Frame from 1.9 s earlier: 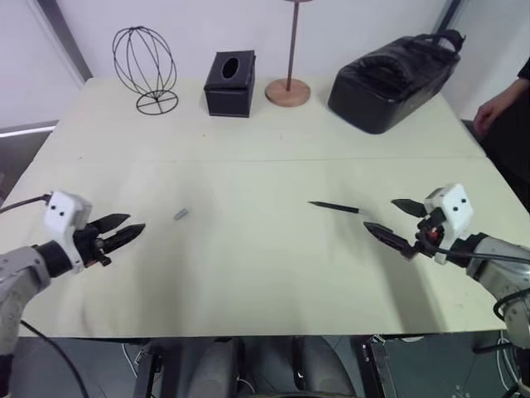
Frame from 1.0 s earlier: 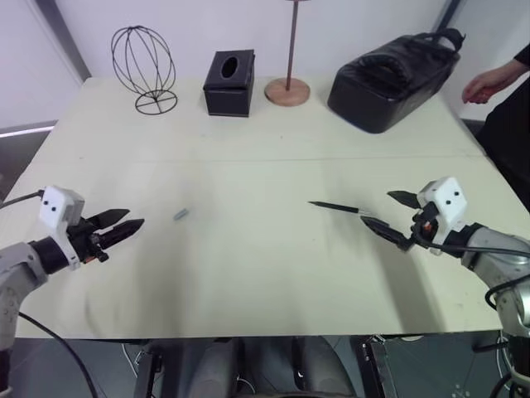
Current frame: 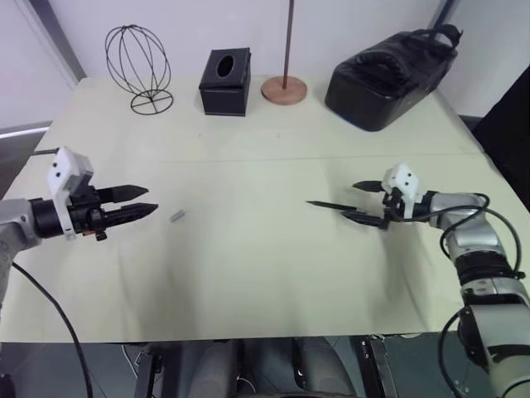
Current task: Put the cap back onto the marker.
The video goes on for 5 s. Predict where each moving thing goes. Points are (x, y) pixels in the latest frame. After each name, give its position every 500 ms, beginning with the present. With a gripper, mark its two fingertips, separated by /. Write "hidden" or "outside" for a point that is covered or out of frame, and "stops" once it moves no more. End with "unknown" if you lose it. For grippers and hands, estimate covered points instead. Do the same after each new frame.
black marker: (340, 207) (339, 208) (339, 208) (337, 208) (331, 202) (325, 201) (336, 201) (336, 201) (340, 199) (333, 192) (323, 194)
translucent gray marker cap: (180, 215) (180, 215) (180, 215) (180, 215) (180, 215) (180, 215) (180, 215) (184, 217) (191, 205) (218, 191) (244, 193)
left gripper: (149, 191)/(159, 206) (153, 195)/(163, 210) (157, 200)/(167, 214) (158, 202)/(168, 216) (150, 204)/(160, 219) (160, 211)/(169, 226) (177, 210)/(184, 224) (184, 216)/(185, 221) (191, 205)/(192, 209) (218, 188)/(220, 194) (247, 191)/(247, 196)
right gripper: (352, 186)/(340, 213) (342, 192)/(333, 213) (332, 198)/(325, 214) (322, 205)/(322, 210) (316, 199)/(315, 205) (309, 198)/(309, 205) (319, 197)/(318, 203) (319, 197)/(319, 203) (323, 195)/(323, 202) (316, 187)/(316, 195) (306, 190)/(306, 197)

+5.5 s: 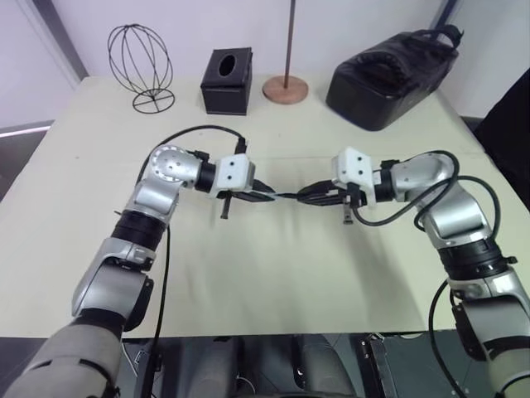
translucent gray marker cap: (271, 196) (273, 192) (277, 187) (271, 186) (271, 187) (273, 189) (270, 189) (269, 189) (270, 188) (271, 189) (276, 189)
left gripper: (276, 193)/(275, 199) (275, 188)/(274, 195) (276, 183)/(275, 190) (270, 183)/(269, 190) (271, 184)/(270, 190) (273, 186)/(272, 193) (269, 186)/(268, 193) (268, 186)/(267, 192) (269, 185)/(269, 192) (271, 186)/(270, 192) (276, 185)/(275, 192)

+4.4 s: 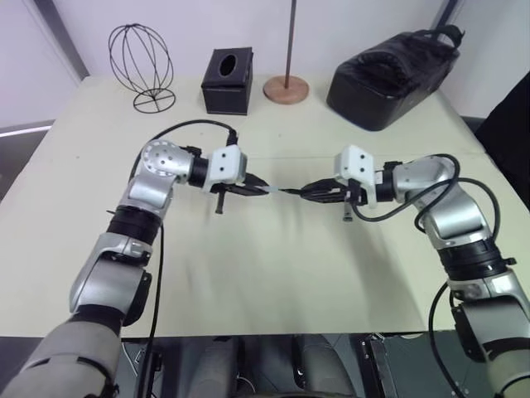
black marker: (316, 193) (316, 193) (317, 192) (319, 193) (320, 194) (321, 197) (321, 198) (318, 197) (328, 199) (361, 204) (382, 214)
translucent gray marker cap: (270, 189) (275, 189) (280, 188) (283, 189) (286, 191) (288, 193) (289, 195) (286, 193) (298, 195) (339, 193) (362, 196)
left gripper: (270, 186)/(269, 192) (275, 185)/(274, 192) (280, 185)/(279, 192) (283, 186)/(283, 193) (285, 187)/(285, 194) (287, 190)/(286, 197) (289, 191)/(287, 198) (296, 191)/(293, 203) (276, 181)/(273, 196) (237, 173)/(241, 183) (211, 177)/(224, 182)
right gripper: (300, 190)/(300, 197) (301, 189)/(300, 195) (302, 188)/(301, 194) (304, 189)/(303, 195) (306, 190)/(306, 197) (306, 193)/(306, 199) (306, 195)/(306, 201) (302, 193)/(302, 200) (313, 195)/(313, 201) (352, 199)/(350, 204) (384, 199)/(370, 206)

